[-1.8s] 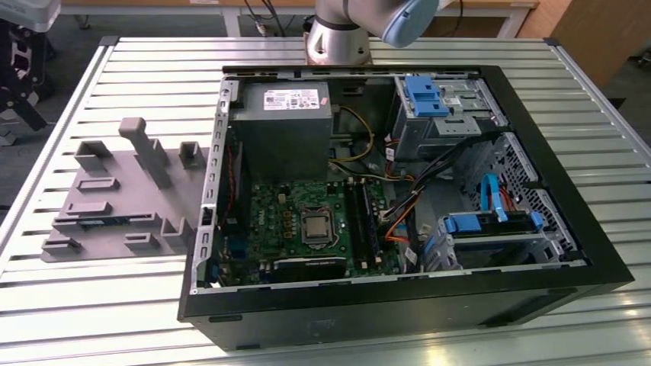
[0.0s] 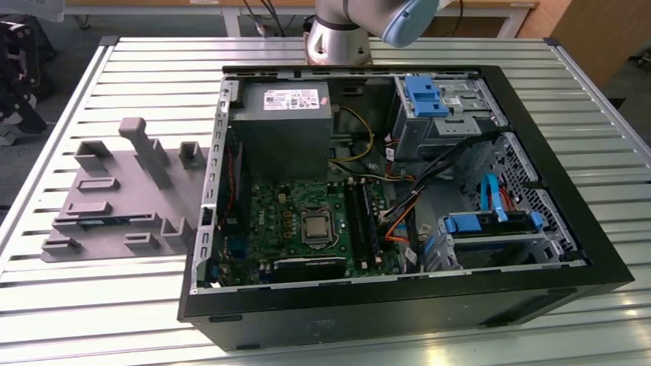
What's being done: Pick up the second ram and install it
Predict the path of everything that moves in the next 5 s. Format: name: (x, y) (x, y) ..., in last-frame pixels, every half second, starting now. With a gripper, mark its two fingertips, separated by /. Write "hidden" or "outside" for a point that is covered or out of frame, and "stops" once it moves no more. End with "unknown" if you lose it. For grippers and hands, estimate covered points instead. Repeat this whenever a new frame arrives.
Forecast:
gripper: (37, 144)/(37, 145) (40, 144)/(36, 148) (42, 144)/(36, 153) (43, 146)/(36, 157) (45, 147)/(37, 162) (45, 148)/(37, 162) (46, 148)/(38, 163) (49, 151)/(41, 166) (53, 152)/(42, 171) stops

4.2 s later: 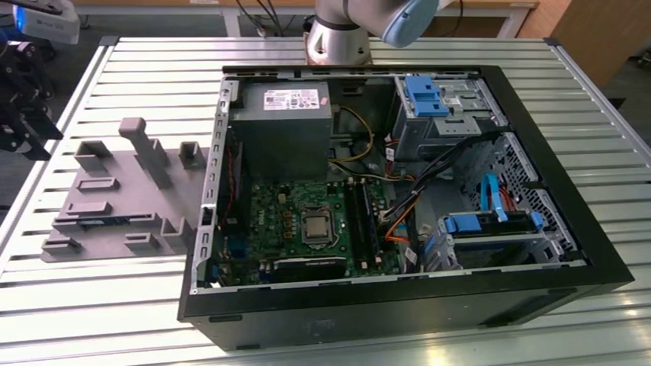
gripper: (54, 152)/(43, 172) (54, 152)/(43, 172) (54, 152)/(43, 172) (55, 153)/(44, 173) (58, 160)/(47, 180) (62, 166)/(52, 186) (63, 167)/(53, 187) (66, 171)/(56, 190) (70, 175)/(61, 195) (74, 179)/(65, 198) (77, 182)/(68, 201)

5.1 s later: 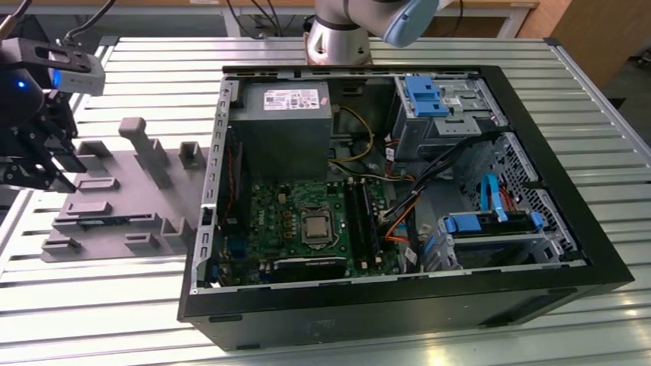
gripper: (78, 183)/(69, 202) (80, 185)/(71, 204) (81, 188)/(72, 207) (82, 193)/(74, 212) (84, 197)/(76, 215) (86, 199)/(79, 218) (89, 203)/(82, 222) (91, 207)/(84, 226) (91, 208)/(85, 226) (93, 210)/(86, 228) (95, 212)/(89, 231)

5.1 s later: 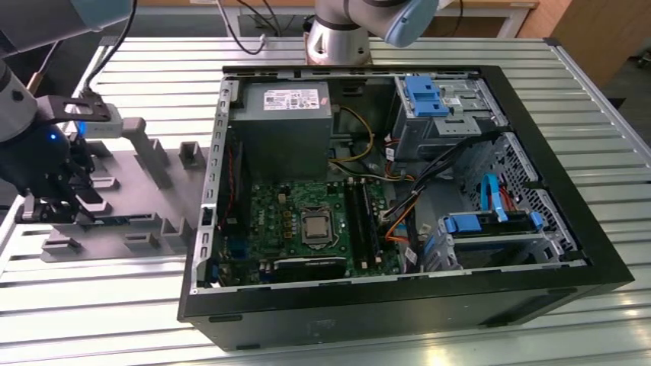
gripper: (96, 213)/(89, 231) (97, 215)/(92, 233) (98, 217)/(92, 235) (100, 219)/(94, 236) (101, 220)/(96, 238) stops

